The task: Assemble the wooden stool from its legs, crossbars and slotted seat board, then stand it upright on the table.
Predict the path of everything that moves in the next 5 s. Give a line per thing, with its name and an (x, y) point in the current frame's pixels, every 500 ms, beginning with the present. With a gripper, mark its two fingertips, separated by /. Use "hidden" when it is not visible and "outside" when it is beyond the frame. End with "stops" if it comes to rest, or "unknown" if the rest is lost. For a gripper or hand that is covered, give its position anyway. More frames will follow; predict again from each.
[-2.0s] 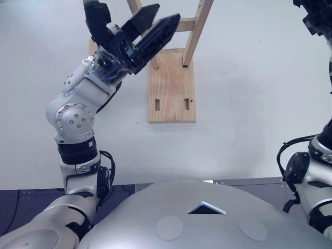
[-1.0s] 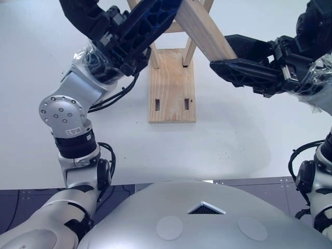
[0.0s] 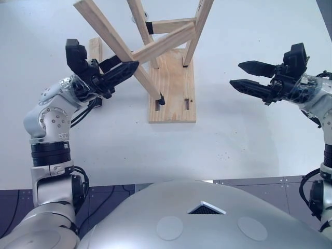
wooden stool leg: (122, 54) (123, 62) (129, 70) (139, 76) (141, 79) (141, 82) stops
plain wooden crossbar: (163, 44) (162, 55) (169, 71) (178, 82) (180, 84) stops
wooden stool leg: (96, 73) (96, 73) (96, 73) (98, 73) (97, 73) (97, 73) (96, 73) (96, 73) (93, 71) (83, 62) hidden
left gripper: (139, 62)/(128, 53) (139, 73)/(129, 62) (145, 85)/(141, 70) (154, 93)/(151, 76) (153, 96)/(149, 78) (149, 98)/(145, 79) (146, 100)/(140, 80) (112, 76)/(92, 63) (103, 80)/(84, 77) (89, 73)/(74, 71) outside
right gripper: (229, 81)/(238, 65) (226, 84)/(235, 67) (225, 87)/(234, 70) (222, 92)/(231, 76) (220, 94)/(230, 78) (219, 95)/(229, 80) (217, 96)/(227, 81) (217, 99)/(228, 84) (217, 102)/(228, 87) (220, 92)/(233, 78) outside

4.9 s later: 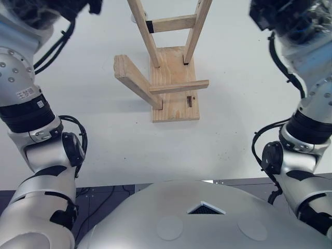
slotted wooden seat board: (175, 85) (175, 85) (175, 85) (175, 85) (175, 85) (175, 85) (174, 85) (168, 87) (168, 87) (167, 86) (165, 84)
wooden stool leg: (144, 27) (144, 27) (144, 27) (144, 27) (144, 27) (144, 27) (145, 27) (142, 28) (142, 28) (138, 27) (134, 27)
wooden stool leg: (199, 23) (199, 23) (199, 23) (199, 23) (199, 23) (199, 23) (201, 24) (198, 27) (197, 27) (192, 25) (188, 23)
wooden crossbar with black tape: (172, 24) (172, 24) (172, 24) (172, 24) (172, 24) (172, 24) (173, 25) (170, 27) (170, 27) (165, 26) (161, 24)
wooden stool leg: (141, 84) (141, 84) (141, 84) (141, 84) (141, 84) (141, 84) (137, 81) (129, 79) stops
plain wooden crossbar: (179, 87) (179, 87) (179, 87) (179, 87) (179, 87) (179, 87) (177, 86) (169, 88) (169, 88) (168, 86) (167, 83)
wooden stool leg: hidden (147, 13) (153, 15) (157, 9) (191, 24) (222, 43) (219, 47) (213, 52) (210, 61) (211, 67) (211, 74)
left gripper: outside (160, 0)/(145, 0) (163, 6)/(150, 0) (159, 3)/(144, 0) (156, 54)/(145, 40) (160, 101)/(155, 75) (152, 96)/(151, 79) (144, 95)/(143, 78) (144, 94)/(143, 77) stops
right gripper: outside outside (184, 0)/(200, 0) (186, 0)/(202, 0) (201, 20)/(214, 16) (213, 46)/(224, 37) (208, 56)/(218, 45) (200, 63)/(211, 51) (196, 74)/(206, 60) (197, 82)/(203, 66) (197, 90)/(200, 72)

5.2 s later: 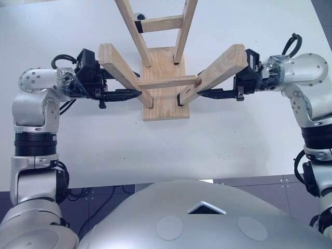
slotted wooden seat board: (165, 84) (163, 82) (162, 80) (161, 80) (161, 79) (172, 78) (184, 72) (177, 69) (179, 74) (182, 92) (177, 117)
wooden stool leg: (132, 26) (131, 25) (129, 24) (127, 24) (125, 24) (134, 24) (141, 23) (131, 22) (135, 27) (131, 50) (126, 54)
wooden stool leg: (186, 22) (184, 21) (182, 19) (178, 18) (176, 17) (185, 13) (189, 5) (175, 4) (179, 7) (165, 26) (147, 58)
wooden crossbar with black tape: (159, 24) (158, 22) (156, 20) (153, 20) (151, 20) (160, 18) (165, 13) (154, 11) (159, 17) (151, 41) (136, 57)
wooden stool leg: (128, 77) (127, 76) (126, 75) (124, 75) (123, 74) (138, 75) (161, 70) (168, 63) (183, 75) (214, 80) (224, 53)
plain wooden crossbar: (167, 82) (166, 81) (164, 79) (162, 78) (160, 78) (174, 75) (194, 65) (195, 55) (209, 61) (222, 61) (214, 60)
wooden stool leg: (212, 77) (208, 72) (205, 67) (198, 65) (194, 64) (211, 56) (229, 40) (223, 30) (235, 34) (235, 35) (206, 54)
left gripper: (143, 93)/(140, 76) (142, 92)/(139, 74) (141, 90)/(138, 73) (139, 90)/(136, 74) (139, 89)/(135, 73) (153, 89)/(149, 73) (175, 83)/(167, 68) (161, 72)/(150, 59) (126, 75)/(115, 59) (147, 87)/(141, 68) (148, 110)/(142, 102)
right gripper: (197, 93)/(198, 75) (194, 89)/(195, 71) (190, 85)/(191, 67) (185, 84)/(187, 66) (183, 83)/(185, 66) (195, 85)/(201, 69) (216, 97)/(228, 81) (207, 103)/(218, 88) (174, 93)/(187, 82) (191, 106)/(200, 97) (201, 105)/(206, 98)

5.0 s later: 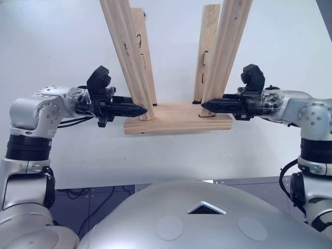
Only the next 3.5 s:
slotted wooden seat board: (177, 117) (175, 98) (175, 95) (176, 95) (176, 94) hidden hidden hidden
wooden stool leg: (126, 54) (131, 39) (134, 36) (134, 36) (138, 27) (149, 8) (154, 11) (158, 14)
wooden stool leg: (147, 58) (144, 70) (146, 73) (145, 72) (137, 51) (119, 1) (122, 3) (125, 6)
wooden crossbar with black tape: (136, 57) (138, 56) (141, 57) (141, 57) hidden (136, 0) (139, 2) (142, 5)
wooden stool leg: (224, 53) (208, 35) (208, 33) (207, 32) (204, 23) (198, 2) stops
plain wooden crossbar: (214, 60) (201, 54) (201, 56) (201, 55) (200, 54) hidden hidden hidden
wooden stool leg: (206, 54) (198, 66) (198, 70) (198, 69) (197, 68) hidden hidden hidden
left gripper: (148, 110)/(142, 102) (130, 87)/(125, 82) (126, 98)/(121, 82) (138, 107)/(133, 90) (139, 104)/(135, 93) outside outside (70, 0)/(52, 0)
right gripper: (201, 105)/(206, 98) (217, 71)/(223, 71) (232, 88)/(238, 73) (211, 109)/(216, 85) (209, 101)/(214, 87) outside outside (248, 12)/(246, 21)

